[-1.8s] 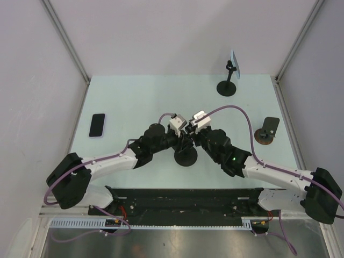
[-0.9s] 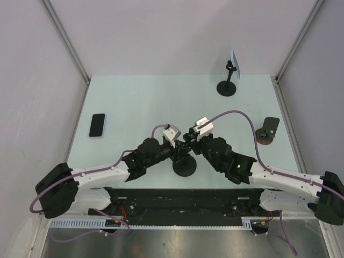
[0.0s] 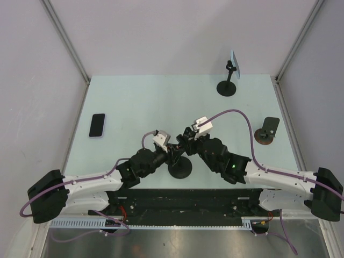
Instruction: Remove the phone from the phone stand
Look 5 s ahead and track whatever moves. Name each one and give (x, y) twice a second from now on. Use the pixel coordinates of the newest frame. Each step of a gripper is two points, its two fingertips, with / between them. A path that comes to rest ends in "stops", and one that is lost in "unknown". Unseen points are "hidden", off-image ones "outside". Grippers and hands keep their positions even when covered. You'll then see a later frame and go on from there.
black phone: (184, 139) (182, 139) (188, 134) (197, 129) (198, 128) (192, 131) (191, 132) (190, 134) (187, 133) (192, 126) (203, 120)
black round-base phone stand: (181, 158) (178, 158) (185, 153) (195, 146) (197, 144) (192, 149) (190, 151) (188, 152) (184, 152) stops
robot's left gripper: (179, 146)/(183, 149) (175, 146)/(179, 148) (174, 146)/(179, 148) (172, 147)/(175, 148) (168, 150)/(176, 154) (181, 133)/(192, 144) (186, 135)/(195, 145) (189, 141)/(192, 145) (181, 142)/(185, 144) (180, 146)/(184, 149) (182, 145)/(187, 148)
robot's right gripper: (187, 133)/(189, 132) (184, 131)/(186, 130) (184, 131)/(185, 130) (194, 128)/(196, 127) (201, 122)/(203, 121) (192, 127)/(193, 126) (189, 129)/(191, 128) (192, 133)/(193, 132) (190, 136)/(192, 135) (199, 125)/(201, 125) (202, 121)/(204, 121)

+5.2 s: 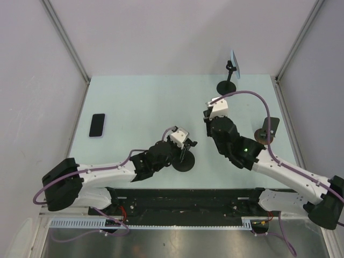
black phone: (209, 118) (221, 118) (224, 118) (216, 118) (207, 118) (202, 120) (202, 119) (191, 116) (166, 116) (141, 117) (118, 118)
robot's left gripper: (186, 142)/(190, 145) (189, 137)/(195, 143) (181, 129)/(196, 142) (182, 123)/(198, 140) (188, 119)/(203, 136) (188, 114)/(202, 127) (190, 116)/(194, 120) (182, 118)/(183, 119) (154, 107)/(156, 107) (132, 121)/(134, 121) (121, 127)/(122, 127)
robot's right gripper: (210, 117)/(212, 117) (220, 118)/(222, 117) (223, 117)/(225, 117) (218, 116)/(220, 116) (209, 116)/(211, 116) (204, 119)/(205, 118) (203, 117)/(204, 117) (199, 113)/(209, 112) (206, 112)/(220, 108) (214, 120)/(231, 115) (217, 128)/(235, 122)

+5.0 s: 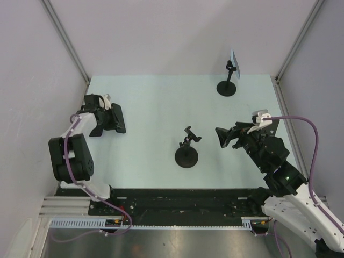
black phone: (118, 118) (117, 121) (116, 124) (116, 125) (116, 126) (115, 125) (113, 125) (112, 125) (111, 125) (111, 125) hidden
robot's left gripper: (121, 127)/(122, 127) (120, 130)/(121, 129) (112, 135)/(121, 131) (107, 133)/(124, 130) (107, 132)/(124, 131) (105, 133)/(122, 133) (103, 134)/(120, 133) (100, 134)/(118, 133) (100, 132)/(117, 130) (105, 124)/(123, 122) (125, 118)/(143, 122)
robot's right gripper: (216, 128)/(235, 122) (216, 127)/(234, 122) (216, 128)/(234, 122) (215, 128)/(234, 122) (216, 127)/(234, 122) (216, 128)/(234, 122) (215, 128)/(234, 122) (215, 128)/(233, 122) (214, 129)/(231, 123) (207, 132)/(223, 125) (193, 141)/(205, 130)

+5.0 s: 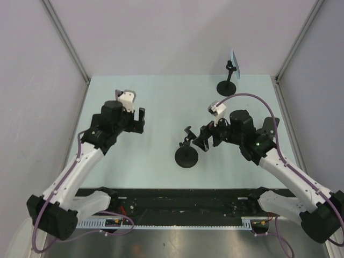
black round-base phone stand: (188, 148) (188, 148) (188, 148) (188, 148) (188, 148) (186, 146) (200, 138) (225, 126) (243, 126) (245, 128) (245, 128)
robot's right gripper: (193, 141)/(205, 130) (189, 147)/(199, 135) (187, 159)/(194, 146) (188, 154)/(193, 147) (189, 153)/(193, 147) (188, 147)/(188, 147) (203, 134)/(203, 134) (237, 116)/(237, 116) (246, 117)/(246, 117) (243, 120)/(246, 120) (235, 111)/(254, 112)

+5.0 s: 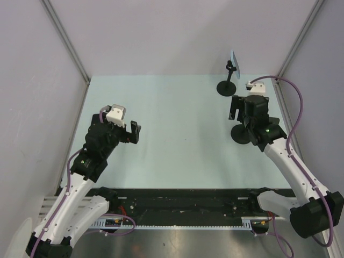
black round-base phone stand: (227, 80) (227, 80) (227, 80) (227, 80) (221, 84) (194, 113) (180, 141) (177, 148) stops
light blue phone: (235, 64) (235, 64) hidden hidden hidden hidden hidden (178, 134) stops
robot's left gripper: (121, 120)/(140, 126) (121, 120)/(140, 126) (122, 122)/(141, 127) (120, 123)/(139, 128) (118, 121)/(137, 126) (118, 120)/(138, 125) (128, 123)/(146, 130) (147, 137)/(163, 145) (159, 138)/(174, 147) (160, 136)/(175, 144) (164, 137)/(177, 144)
robot's right gripper: (234, 109)/(253, 110) (234, 78)/(253, 78) (228, 61)/(244, 58) (229, 64)/(237, 62) (225, 67)/(231, 66) (187, 98)/(193, 95) (175, 134)/(180, 128) (172, 139)/(185, 126) (181, 133)/(195, 120) (178, 142)/(190, 127) (177, 134)/(179, 132)

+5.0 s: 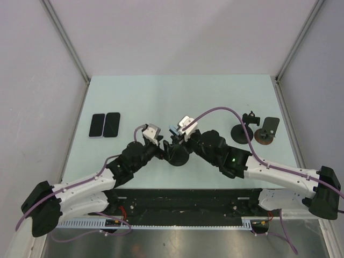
black round-base phone stand: (177, 148) (177, 148) (177, 149) (177, 149) (177, 149) (178, 151) (180, 153) (180, 154) (180, 155) stops
robot's left gripper: (164, 137)/(177, 144) (168, 133)/(180, 141) (177, 140)/(177, 140) (177, 141)/(177, 141) (177, 141)/(177, 141) (173, 138)/(182, 146) (176, 138)/(183, 144) (175, 139)/(182, 146) (181, 143)/(181, 143) (181, 144)/(181, 144) (179, 146)/(179, 146)
robot's right gripper: (177, 135)/(179, 132) (178, 134)/(179, 133) (177, 133)/(180, 130) (173, 132)/(179, 128) (176, 128)/(177, 127) (176, 131)/(177, 129) (177, 133)/(178, 131) (176, 134)/(177, 133) (177, 134)/(179, 132) (181, 136)/(183, 134) (182, 135)/(184, 134)

